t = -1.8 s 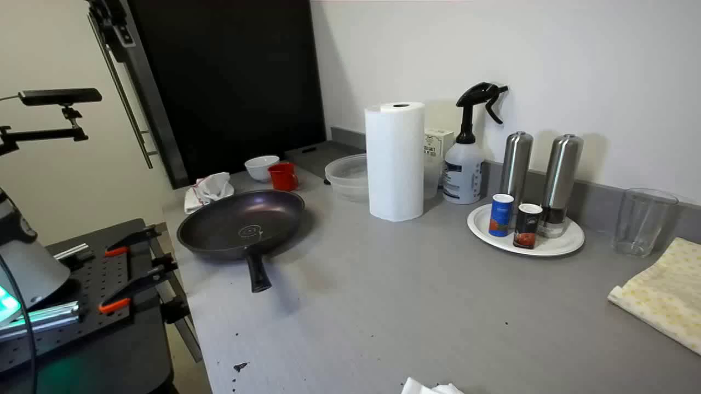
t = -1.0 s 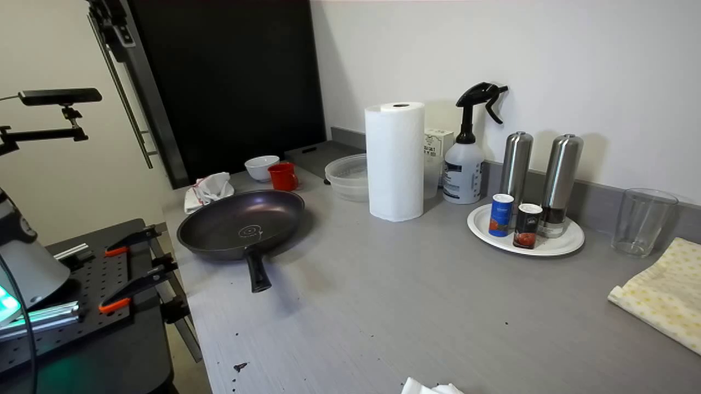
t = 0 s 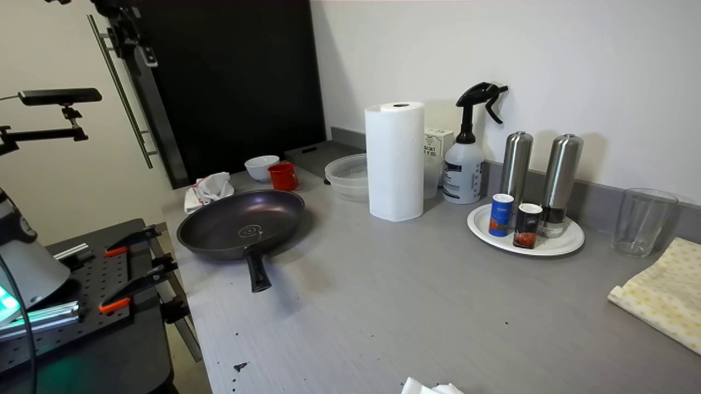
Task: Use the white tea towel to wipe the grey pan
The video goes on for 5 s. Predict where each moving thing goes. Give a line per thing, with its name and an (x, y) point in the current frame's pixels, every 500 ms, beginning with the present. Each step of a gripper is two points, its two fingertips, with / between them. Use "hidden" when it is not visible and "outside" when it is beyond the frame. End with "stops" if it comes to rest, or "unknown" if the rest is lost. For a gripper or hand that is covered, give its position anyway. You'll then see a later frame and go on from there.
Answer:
gripper: (154, 66)/(139, 76) (171, 91)/(152, 97) (187, 112)/(166, 116) (193, 131)/(170, 133) (196, 147)/(171, 148) (203, 159)/(176, 158) (208, 171)/(181, 169) (212, 182)/(185, 178) (217, 185)/(190, 182) (218, 186)/(198, 184) (213, 187)/(208, 186)

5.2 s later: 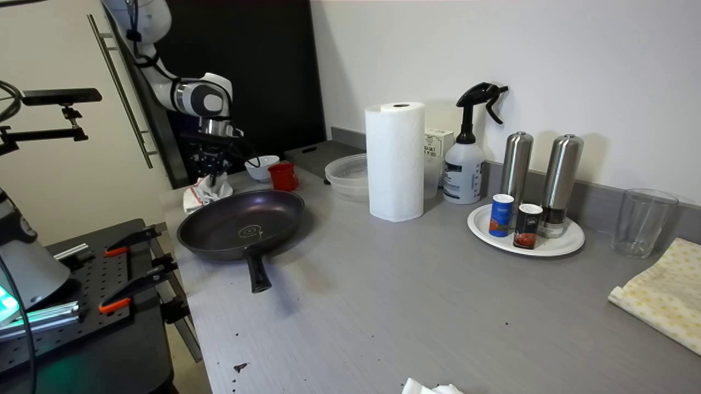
white tea towel with red stripes: (207, 194) (209, 186) (210, 172) (214, 153) (229, 138) (243, 137) (238, 158) (228, 184) (218, 210) (219, 219) (221, 225)
gripper: (213, 186)/(209, 186) (214, 176)/(210, 175) (211, 154)/(208, 154) (214, 134)/(210, 133) (228, 116)/(224, 116) (244, 112)/(241, 112) (239, 130)/(236, 129) (229, 158)/(226, 156) (218, 189)/(215, 187) (218, 200)/(215, 198) (223, 216)/(220, 213)

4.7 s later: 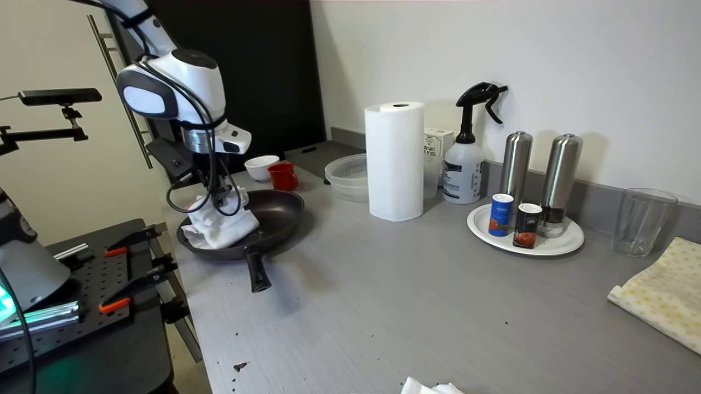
white tea towel with red stripes: (220, 222) (221, 227) (222, 229) (220, 226) (217, 222) (205, 219) (198, 214) (197, 208) (189, 200) (179, 190) (203, 167)
dark grey frying pan: (242, 228) (242, 228) (242, 228) (242, 228) (241, 228) (230, 223) (224, 221) stops
gripper: (220, 206)/(217, 204) (228, 225)/(226, 223) (233, 232)/(231, 230) (232, 228)/(230, 226) (225, 224)/(223, 222) (214, 220)/(211, 218) (205, 211)/(203, 209) (197, 196)/(194, 194) (185, 185)/(182, 183) (169, 174)/(165, 173) (198, 143)/(194, 142)

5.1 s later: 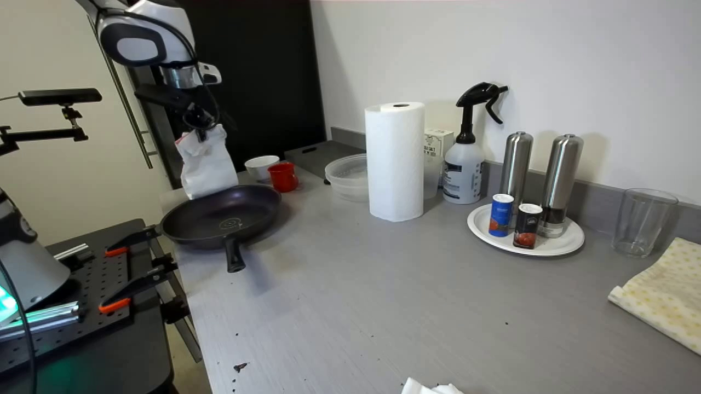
white tea towel with red stripes: (206, 164) (221, 182) (233, 204) (228, 213) (221, 221) (204, 219) (206, 217) (210, 215) (225, 214) (239, 211) (238, 212)
gripper: (203, 140)/(200, 139) (234, 147)/(231, 146) (232, 181)/(229, 180) (225, 215)/(222, 213) (219, 221)/(217, 219) (200, 217)/(197, 215) (192, 214)/(189, 212) (213, 213)/(210, 211) (238, 217)/(235, 216) (254, 217)/(251, 215) (252, 219)/(249, 217)

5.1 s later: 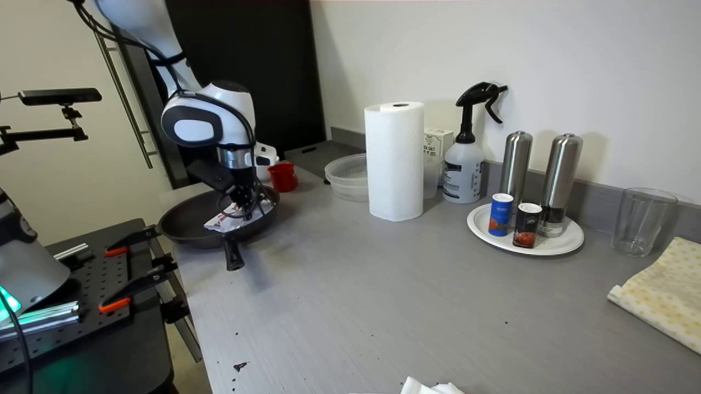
white tea towel with red stripes: (238, 212) (220, 212) (202, 212) (195, 209) (189, 200) (181, 189) (176, 175) (177, 165) (188, 166) (195, 171) (196, 178)
gripper: (249, 219)/(246, 217) (222, 216)/(219, 215) (201, 212)/(198, 211) (193, 204)/(189, 203) (186, 189)/(183, 188) (173, 176)/(169, 176) (167, 159)/(163, 159) (173, 144)/(170, 145) (186, 146)/(182, 147) (202, 157)/(199, 157) (205, 172)/(202, 172)

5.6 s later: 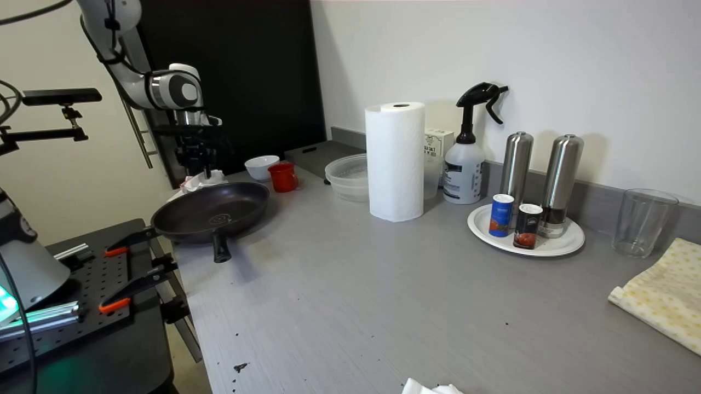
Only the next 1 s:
gripper: (209, 177)/(193, 177) (208, 169)/(185, 169) (199, 149)/(174, 151)

